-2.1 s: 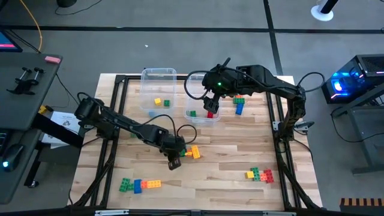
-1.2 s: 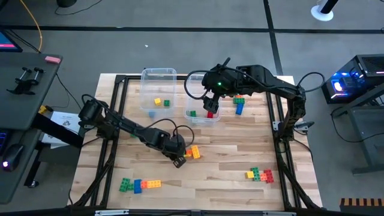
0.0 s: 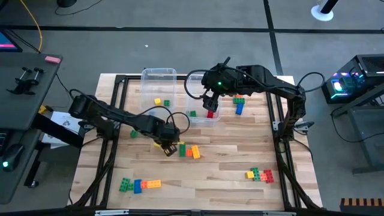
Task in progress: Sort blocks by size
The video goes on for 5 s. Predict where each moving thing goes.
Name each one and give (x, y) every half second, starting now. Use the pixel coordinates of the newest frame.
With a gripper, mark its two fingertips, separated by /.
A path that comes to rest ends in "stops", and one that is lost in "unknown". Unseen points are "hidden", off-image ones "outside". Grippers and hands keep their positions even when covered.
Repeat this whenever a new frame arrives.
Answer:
long yellow brick: (166, 148) (166, 148) (166, 148) (168, 140) (172, 118) (189, 101) (203, 110) (202, 101) stops
robot's left gripper: (167, 141)/(169, 144) (167, 138)/(174, 145) (165, 139)/(173, 146) (167, 143)/(173, 148) (174, 127)/(176, 129) (185, 94)/(187, 96) (202, 98)/(206, 105) (157, 121)/(161, 130) (137, 131)/(143, 136) (146, 129)/(153, 133) (146, 127)/(151, 133)
robot's right gripper: (201, 96)/(207, 81) (201, 96)/(207, 81) (201, 96)/(207, 81) (201, 96)/(207, 81) (201, 96)/(207, 81) (200, 84)/(209, 69) (205, 77)/(216, 63) (206, 78)/(216, 64) (204, 80)/(214, 66) stops

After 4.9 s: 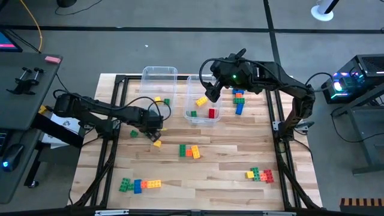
small green brick: hidden hidden hidden (164, 118) hidden hidden (158, 112) stops
long yellow-orange brick: (154, 184) (154, 184) (154, 184) (154, 184) (154, 184) (154, 184) (154, 184) (155, 184) (158, 176) (157, 131) (156, 104)
robot's left gripper: (147, 127)/(152, 132) (146, 128)/(150, 135) (146, 131)/(148, 134) (165, 114)/(166, 117) (156, 94)/(161, 99) (156, 127)/(157, 136) (147, 168)/(145, 179) (151, 177)/(151, 189) (153, 175)/(154, 182) (156, 134)/(158, 138) (151, 90)/(154, 94)

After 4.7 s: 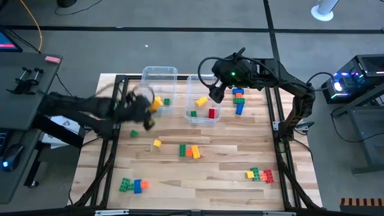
long blue brick: (239, 109) (239, 109) (239, 109) (239, 109) (239, 109) (239, 109) hidden hidden (219, 86) (205, 97) (202, 113)
robot's left gripper: (152, 104)/(154, 107) (149, 86)/(155, 93) (161, 90)/(164, 98) (167, 105)/(169, 111) (168, 103)/(170, 109) (168, 103)/(170, 109) (168, 104)/(169, 110) (165, 101)/(166, 108) (164, 93)/(165, 100) (163, 90)/(164, 97) (156, 80)/(161, 86)
robot's right gripper: (206, 86)/(215, 72) (203, 86)/(213, 74) (216, 92)/(227, 81) (244, 98)/(258, 99) (234, 107)/(245, 109) (234, 108)/(245, 110) (235, 113)/(244, 113) (242, 104)/(247, 104) (213, 89)/(217, 90) (203, 96)/(209, 94) (201, 89)/(210, 84)

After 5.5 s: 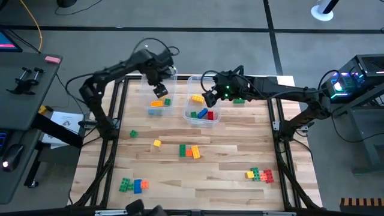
long yellow-orange brick: (157, 104) (157, 105) (157, 106) (158, 105) (159, 105) (158, 104) (158, 103) (159, 103) hidden (194, 83) (202, 112)
small green brick: (167, 102) (167, 103) (167, 105) (167, 109) (166, 114) stops
robot's left gripper: (156, 85)/(160, 92) (157, 93)/(158, 100) (158, 93)/(158, 101) (157, 98)/(157, 105) (158, 99)/(157, 106) (156, 91)/(155, 98) (158, 95)/(161, 102) (154, 101)/(156, 107) (157, 88)/(157, 89) (195, 89)/(196, 90) (207, 101)/(209, 106)
robot's right gripper: (202, 94)/(211, 88) (202, 95)/(211, 89) (202, 95)/(212, 89) (202, 95)/(212, 89) (204, 95)/(213, 89) (204, 95)/(213, 89) (204, 94)/(213, 88) (204, 94)/(213, 88) (204, 94)/(213, 88) (216, 69)/(225, 62) (228, 79)/(239, 74)

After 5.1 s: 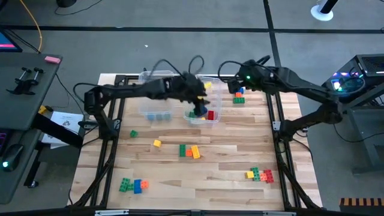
long yellow-orange brick: (203, 118) (202, 124) (202, 124) (202, 124) (202, 124) (201, 124) (201, 124) (199, 123) (197, 122) stops
long green brick: (239, 100) (239, 100) (239, 100) (239, 101) (232, 103) (223, 101) stops
small orange brick: (239, 95) hidden hidden hidden hidden hidden hidden hidden (260, 86) (260, 86) hidden
robot's left gripper: (206, 95)/(209, 101) (179, 87)/(180, 95) (167, 95)/(168, 102) (164, 103)/(164, 111) (142, 87)/(140, 96) (132, 81)/(130, 90) (154, 74)/(157, 82) (158, 51)/(163, 57) (145, 39)/(151, 45) (132, 39)/(138, 44) (133, 39)/(140, 44)
robot's right gripper: (231, 80)/(243, 76) (239, 99)/(250, 98) (244, 102)/(247, 92) (243, 108)/(244, 98) (244, 109)/(244, 108) (240, 104)/(240, 103) (231, 102)/(234, 95) (223, 105)/(222, 96) (224, 92)/(226, 83) (228, 89)/(228, 89) (221, 99)/(221, 99)

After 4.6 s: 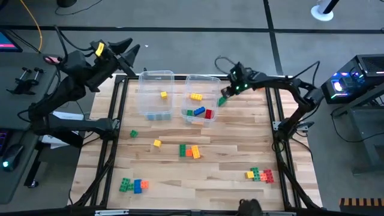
long green brick: (222, 101) (220, 103) (236, 112) (237, 112) (237, 112) (238, 112) (226, 104) (214, 96) (204, 91) (204, 97) (202, 100)
robot's left gripper: (132, 39)/(139, 44) (133, 39)/(140, 44) (134, 40)/(140, 45) (135, 40)/(141, 45) (137, 43)/(143, 49) (137, 43)/(143, 48) (137, 43)/(143, 48) (136, 42)/(143, 48) (136, 42)/(143, 48) (137, 43)/(143, 48) (141, 52)/(147, 59)
robot's right gripper: (225, 93)/(225, 93) (222, 100)/(222, 100) (234, 109)/(234, 109) (239, 100)/(239, 100) (234, 104)/(241, 104) (233, 111)/(243, 110) (236, 112)/(241, 111) (227, 79)/(231, 78) (201, 93)/(203, 90) (200, 92)/(204, 85) (246, 153)/(255, 144)

